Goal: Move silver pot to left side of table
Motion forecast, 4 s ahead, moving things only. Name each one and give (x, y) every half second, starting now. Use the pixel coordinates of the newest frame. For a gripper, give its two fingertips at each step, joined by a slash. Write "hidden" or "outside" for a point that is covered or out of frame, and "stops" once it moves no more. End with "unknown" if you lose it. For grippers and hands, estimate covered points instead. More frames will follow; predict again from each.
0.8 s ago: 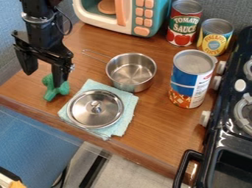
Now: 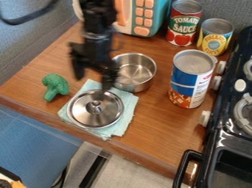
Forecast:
silver pot with wire handle: (130, 72) (130, 72) (126, 70) (116, 61) (95, 43) (70, 41) (64, 54) (64, 55) (65, 57)
black robot gripper: (79, 80)/(105, 92) (123, 75)/(146, 86) (125, 81)/(140, 93) (124, 72)/(132, 80) (110, 50)/(115, 55) (87, 48)/(92, 52) (81, 62)/(86, 65) (78, 56)/(92, 60) (76, 52)/(96, 57)

